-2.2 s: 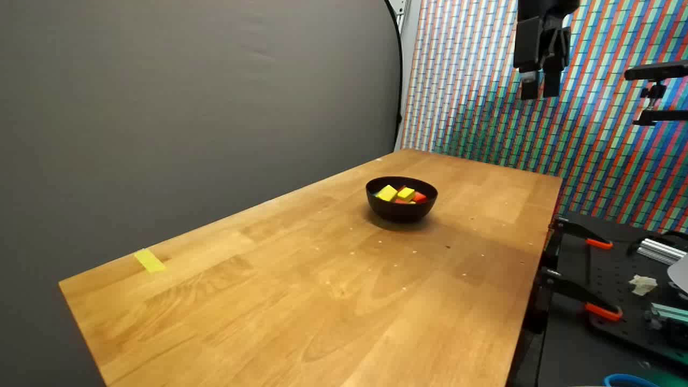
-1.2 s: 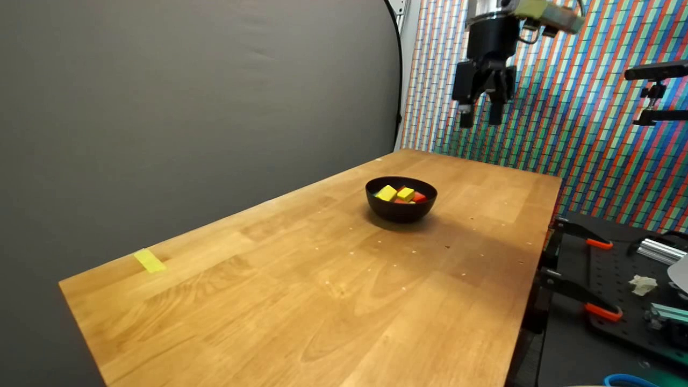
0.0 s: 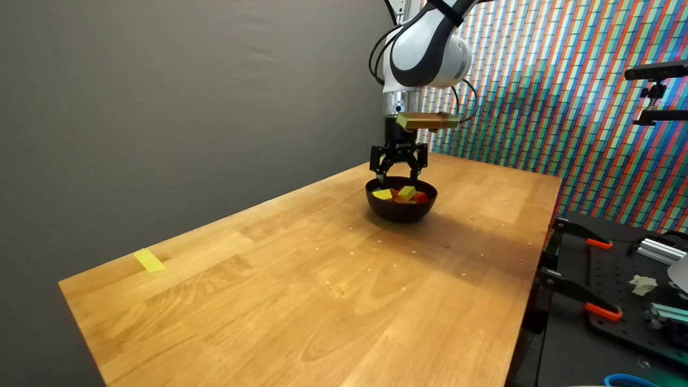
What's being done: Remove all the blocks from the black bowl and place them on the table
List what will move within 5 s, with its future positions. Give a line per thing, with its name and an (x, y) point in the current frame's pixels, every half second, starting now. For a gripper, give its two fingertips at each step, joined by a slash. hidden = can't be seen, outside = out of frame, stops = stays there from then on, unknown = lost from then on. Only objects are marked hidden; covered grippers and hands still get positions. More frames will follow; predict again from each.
yellow rectangular block: (406, 192) (407, 192) (409, 192) (390, 177) (369, 199) (383, 221) (394, 241) stops
gripper: (413, 186)/(385, 190) (415, 193)/(393, 198) (414, 196)/(400, 199) (391, 158)/(377, 160) (371, 201)/(358, 207) (379, 220)/(363, 230) (391, 169)/(365, 178) (414, 167)/(388, 177) (405, 186)/(378, 194) (404, 200)/(377, 207) (402, 200)/(374, 206)

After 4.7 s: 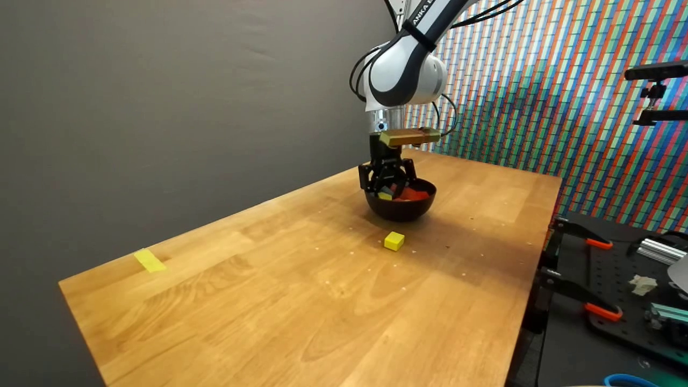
yellow prism block: (385, 198) (383, 198) (386, 198) (408, 176) (430, 155) (450, 152) (466, 185) (466, 189) (466, 193) stops
gripper: (399, 201)/(377, 207) (402, 201)/(374, 208) (394, 209)/(381, 213) (402, 206)/(391, 209) (422, 154)/(410, 156) (465, 154)/(452, 156) (474, 189)/(460, 190) (469, 170)/(441, 172) (474, 140)/(449, 144) (458, 153)/(431, 159) (436, 180)/(408, 186)

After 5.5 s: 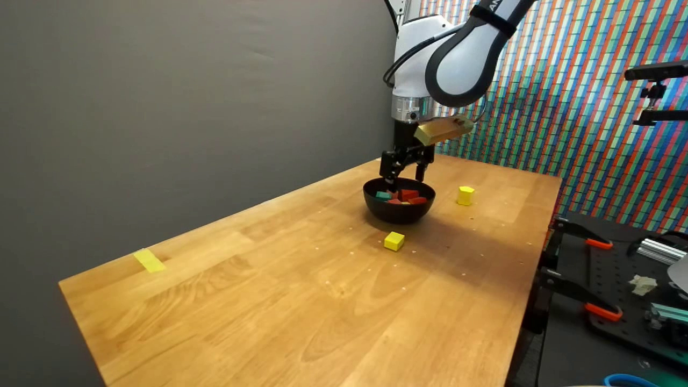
gripper: (418, 181)/(393, 192) (417, 182)/(394, 195) (414, 185)/(392, 197) (413, 191)/(391, 205) (417, 200)/(398, 210) (403, 207)/(398, 209) (398, 177)/(392, 178) (408, 170)/(390, 171) (416, 179)/(386, 181) (408, 191)/(384, 194) (402, 197)/(389, 199)

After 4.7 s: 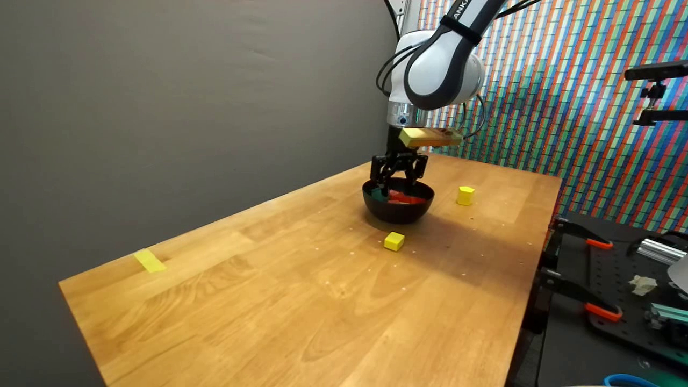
gripper: (406, 194)/(384, 197) (400, 197)/(393, 198) (405, 179)/(401, 179) (417, 151)/(410, 151) (428, 169)/(402, 166) (418, 185)/(397, 183) (411, 185)/(385, 181) (409, 194)/(386, 192) (407, 199)/(393, 198) (403, 201)/(398, 201) (406, 191)/(388, 191)

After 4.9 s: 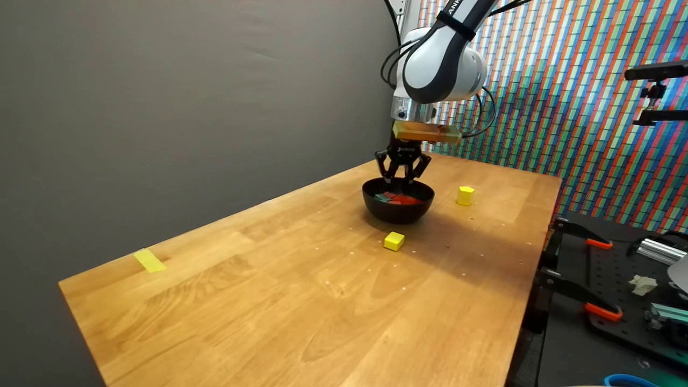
red prism block: (399, 199) (399, 199) (399, 199) (399, 199) (400, 199) (401, 198) (402, 198) (402, 199) (402, 173) (413, 159) (420, 178)
gripper: (403, 192)/(391, 192) (415, 190)/(385, 190) (412, 194)/(383, 194) (403, 196)/(381, 196) (403, 193)/(385, 193) (409, 190)/(383, 189) (409, 199)/(384, 198) (404, 204)/(386, 204) (406, 186)/(388, 185) (435, 143)/(417, 141) (431, 178)/(414, 178)

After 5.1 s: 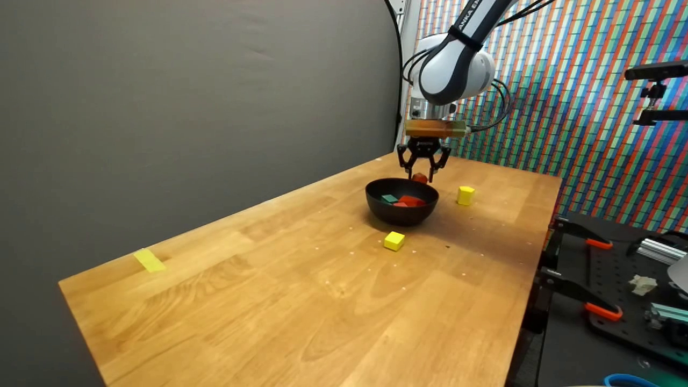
gripper: (429, 182)/(411, 181) (444, 153)/(412, 157) (484, 110)/(454, 118) (466, 128)/(432, 132) (420, 166)/(384, 164) (417, 182)/(389, 182) (426, 185)/(393, 191) (420, 184)/(393, 188) (419, 186)/(393, 191) (402, 188)/(379, 197) (401, 200)/(385, 209)

